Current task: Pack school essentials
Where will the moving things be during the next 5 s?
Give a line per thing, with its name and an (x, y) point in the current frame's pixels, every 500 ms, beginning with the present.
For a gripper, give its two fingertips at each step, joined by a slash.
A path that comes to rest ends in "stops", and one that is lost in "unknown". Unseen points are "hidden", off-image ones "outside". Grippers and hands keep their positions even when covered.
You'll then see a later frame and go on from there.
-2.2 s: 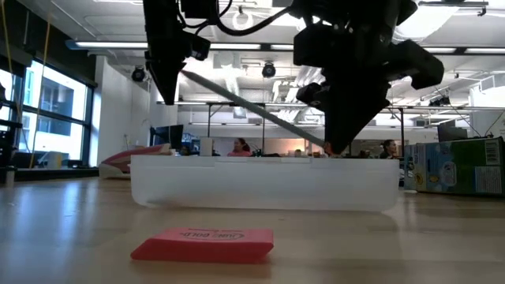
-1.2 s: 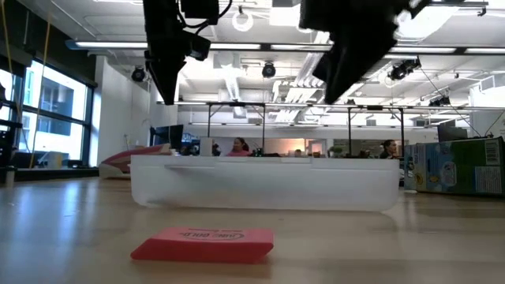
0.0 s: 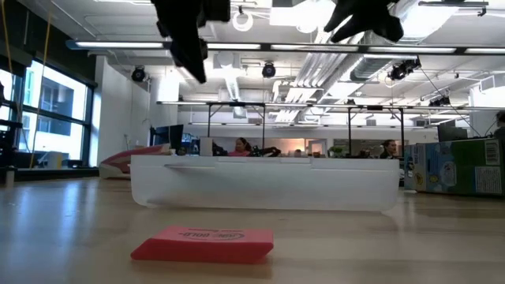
robot's left gripper: (204, 81)/(201, 67) (218, 31)/(210, 3) outside outside (172, 60)/(140, 16) (211, 35)/outside (214, 88)/(188, 51) (215, 179)/(181, 183) (214, 257)/outside (209, 274)/outside (226, 255)/(221, 264)
robot's right gripper: (326, 33)/(331, 41) (358, 32)/(361, 40) (361, 34)/(364, 41) (359, 35)/(364, 43) (356, 40)/(361, 47) stops

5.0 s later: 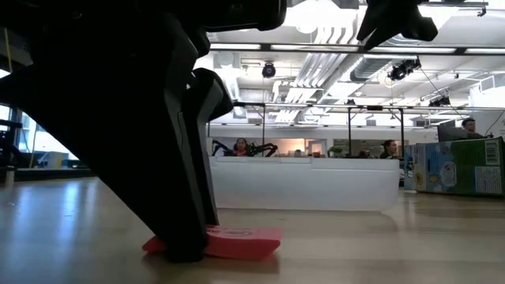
pink eraser: (214, 243) (313, 119) (316, 115) (302, 164) (301, 180) (299, 196) stops
orange-red marker: hidden hidden hidden hidden hidden hidden hidden hidden (499, 154) (420, 129) (290, 86)
robot's left gripper: (226, 255)/(221, 264) (310, 128)/(315, 125) (305, 129)/(308, 127) (296, 163)/(298, 163) (294, 166)/(298, 163) (281, 160)/(290, 150) (253, 80)/(257, 62) (211, 20)/(212, 1) (162, 63)/(163, 53) (116, 96)/(115, 90) (114, 97)/(114, 90)
robot's right gripper: (359, 41)/(365, 49) (370, 32)/(374, 41) (405, 9)/(408, 22) outside outside outside outside outside outside outside (294, 89)/(294, 91)

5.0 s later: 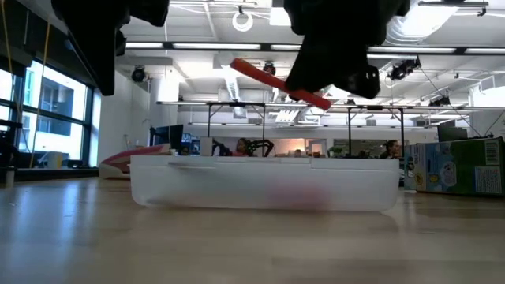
orange-red marker: (281, 84) (274, 93) (270, 134) (225, 192) stops
robot's left gripper: (112, 97)/(112, 90) (106, 96)/(105, 89) (107, 96)/(106, 89) (107, 96)/(106, 89) (108, 96)/(105, 89) (127, 88)/(127, 77) (202, 31)/(208, 2) outside outside outside outside
robot's right gripper: (292, 90)/(293, 92) (291, 104)/(291, 105) (296, 133)/(295, 134) (305, 113)/(305, 120) (384, 43)/(375, 64) outside/(454, 32) outside outside outside outside outside

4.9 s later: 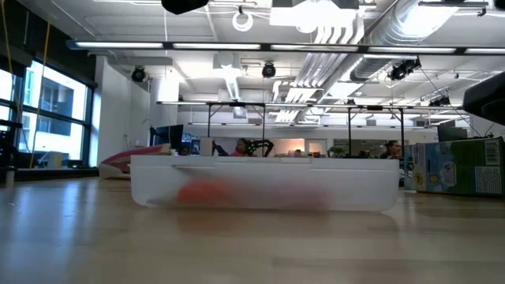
flat blue-grey box: hidden hidden hidden hidden hidden (503, 231) (503, 231) (503, 231) (503, 229) (503, 221) (458, 154)
robot's right gripper: outside outside outside outside outside outside outside outside outside outside outside/(500, 191)

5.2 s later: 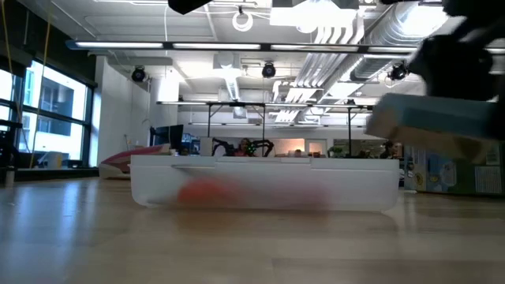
flat blue-grey box: (440, 127) (334, 120) (317, 148) (325, 197) stops
robot's left gripper: outside outside outside outside outside outside outside outside outside (276, 17)/outside (276, 28)/(284, 5)
robot's right gripper: outside/(437, 155) (338, 132)/(326, 136) (322, 138)/(307, 141) (343, 121)/(326, 125) (378, 84)/(372, 96) (425, 106)/(436, 116) (438, 114)/(454, 124) (448, 139)/(469, 149) (460, 162)/(476, 165) (463, 163)/(472, 164) (459, 157)/(465, 159)

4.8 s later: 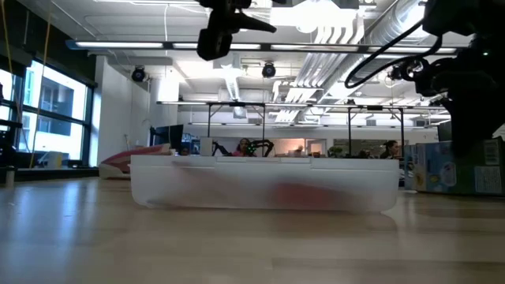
green and blue juice box: (455, 166) (445, 161) (436, 155) (377, 72) (343, 23) (329, 2) hidden hidden hidden hidden hidden
robot's left gripper: (276, 28)/(284, 5) (271, 27)/(279, 2) (268, 27)/(276, 3) (267, 28)/(277, 5) (261, 15)/outside outside outside outside outside outside outside
robot's right gripper: (457, 157)/(464, 158) (459, 157)/(463, 158) (439, 146)/(441, 148) (384, 65)/(385, 68) (354, 15)/(352, 15) outside outside outside outside outside outside

